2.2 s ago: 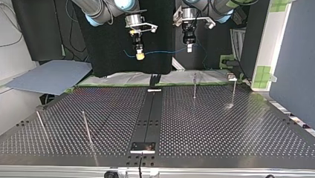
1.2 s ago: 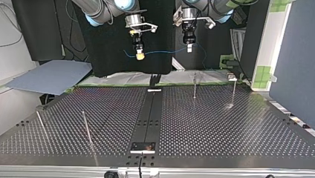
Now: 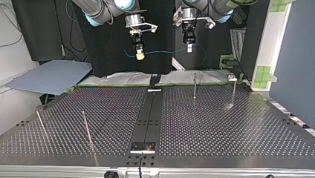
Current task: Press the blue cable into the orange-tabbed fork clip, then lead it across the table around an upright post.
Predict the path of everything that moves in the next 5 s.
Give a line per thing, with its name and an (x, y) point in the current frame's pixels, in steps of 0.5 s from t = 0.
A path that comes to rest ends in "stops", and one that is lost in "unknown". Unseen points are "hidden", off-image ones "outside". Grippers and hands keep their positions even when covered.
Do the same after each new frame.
blue cable: (174, 52) (174, 52) (174, 52) (174, 52) (174, 52) (174, 52) (175, 51) (176, 49) (177, 54) (177, 58) (178, 61)
robot's left gripper: (190, 51) (190, 51) (190, 51) (190, 51) (190, 51) (190, 52) (192, 49) (197, 52) (194, 59) (200, 65) (202, 63)
robot's right gripper: (141, 57) (141, 57) (141, 57) (141, 57) (141, 57) (141, 57) (143, 56) (141, 52) (140, 57) (142, 63) (146, 64)

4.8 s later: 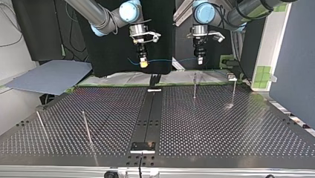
blue cable: (177, 61) (178, 61) (178, 64) (178, 66) (177, 68) (177, 70) (177, 71) stops
robot's left gripper: (201, 63) (204, 64) (203, 68) (205, 67) (205, 72) (206, 74) (205, 73) (206, 74) (207, 74) (207, 77) (206, 79)
robot's right gripper: (145, 64) (146, 64) (144, 65) (144, 69) (145, 72) (142, 73) (142, 73) (142, 73) (141, 74) (142, 75) (139, 75)

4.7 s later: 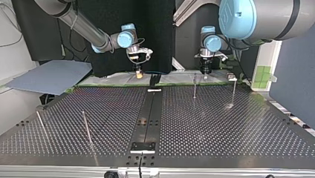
blue cable: (177, 73) (176, 74) (175, 74) (173, 76) stops
robot's left gripper: (206, 78) (205, 79) (205, 81) (205, 83) (206, 86) (208, 83) (204, 74) (204, 70) (200, 69) stops
robot's right gripper: (140, 75) (138, 75) (138, 75) (134, 78) (130, 81) stops

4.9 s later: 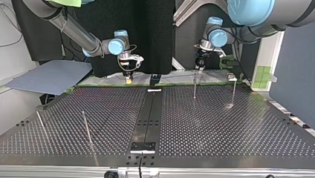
robot's left gripper: (199, 71) (198, 70) (193, 69) (186, 75) (183, 78) (188, 81) (187, 81) (186, 85) stops

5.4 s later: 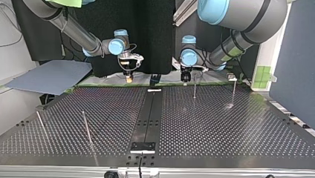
blue cable: (172, 81) (169, 84) (165, 88) (162, 91) (161, 97) (158, 105) (154, 113) (149, 119) (143, 123) (136, 127) (129, 129)
robot's left gripper: (185, 85) (182, 88) (175, 92) (173, 93) (174, 99) (172, 105) (170, 109) (165, 117) (160, 122) (157, 128) (149, 131)
robot's right gripper: (130, 79) (126, 82) (123, 90) (119, 97) (117, 100) (111, 110) (107, 116) (99, 121) (90, 123) (74, 128) (61, 129)

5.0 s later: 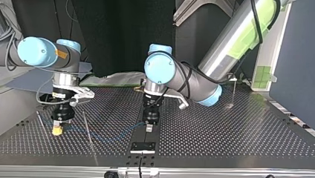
blue cable: (129, 129) (122, 129) (115, 125) (115, 128) (114, 127) (114, 126) (115, 123) stops
robot's left gripper: (149, 131) (141, 134) (137, 133) (135, 134) (133, 131) (134, 130) (135, 128) (135, 128) (135, 127) stops
robot's right gripper: (61, 129) (48, 130) (35, 129) stops

